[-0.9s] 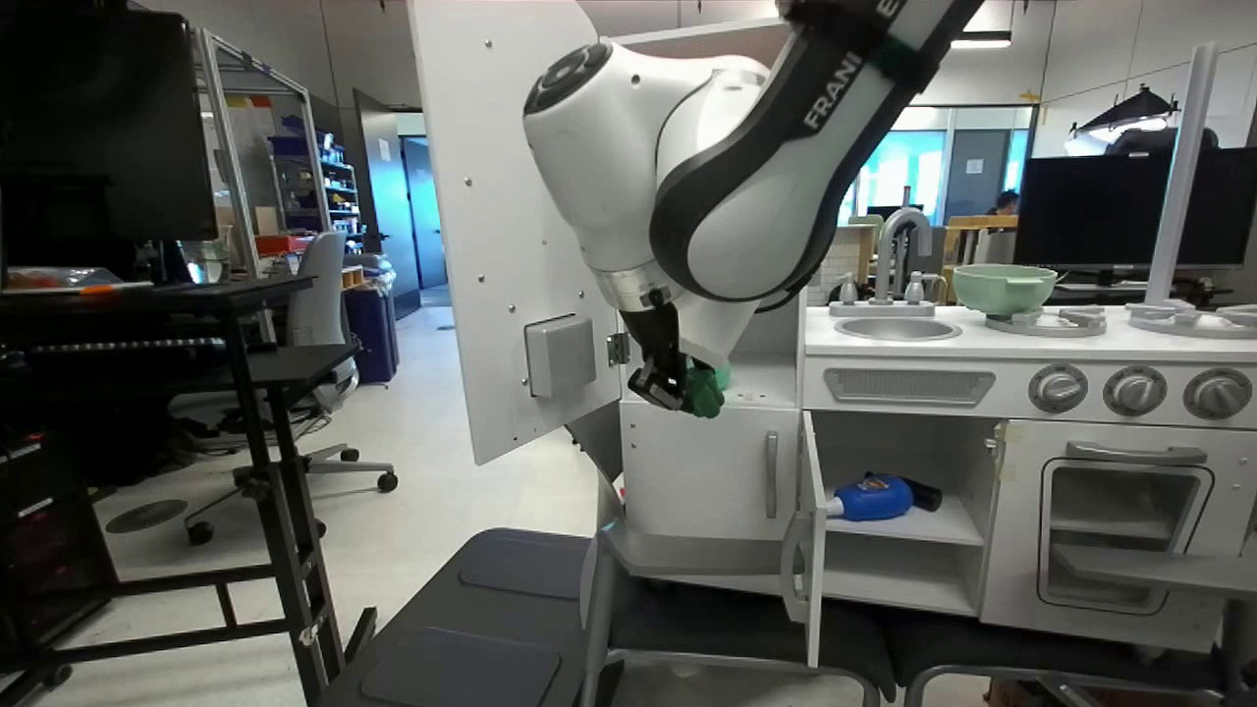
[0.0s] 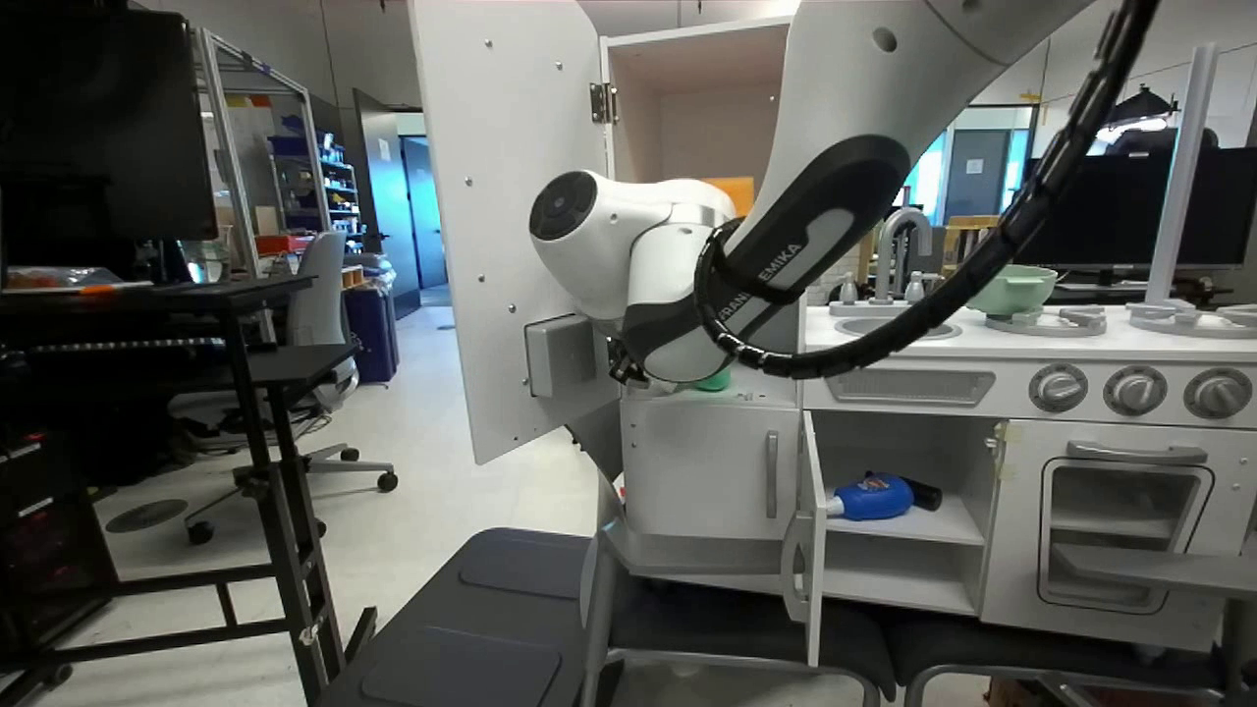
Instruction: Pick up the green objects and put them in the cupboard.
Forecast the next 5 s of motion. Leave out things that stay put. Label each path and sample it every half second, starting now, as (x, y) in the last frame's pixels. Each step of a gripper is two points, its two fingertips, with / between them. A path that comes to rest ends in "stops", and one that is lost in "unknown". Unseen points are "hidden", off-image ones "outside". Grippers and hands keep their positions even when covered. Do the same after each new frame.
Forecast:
gripper: (674, 351)/(657, 377) (685, 345)/(668, 370) (706, 332)/(675, 375) (689, 323)/(655, 368) (659, 337)/(626, 383) (645, 300)/(616, 336) (662, 262)/(642, 283) (708, 201)/(704, 197) (777, 79)/(794, 38) outside (1057, 4)/outside

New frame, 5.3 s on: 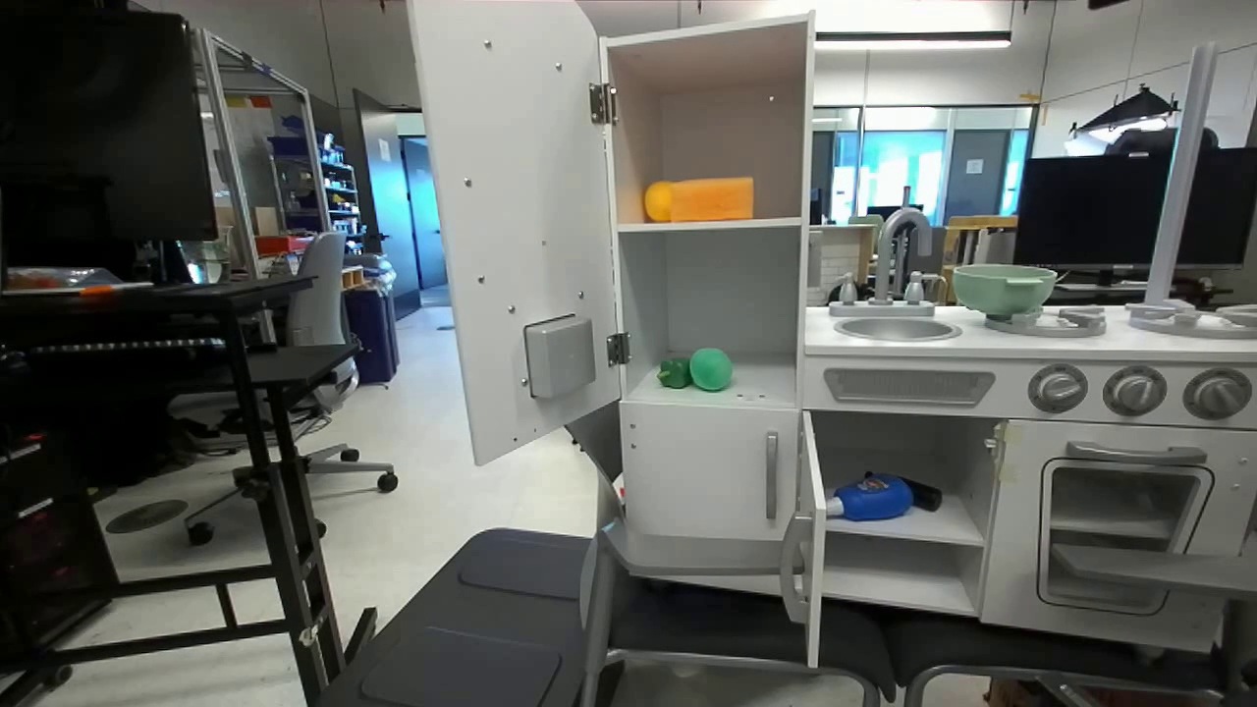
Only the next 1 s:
gripper: (1113, 1)/outside outside outside

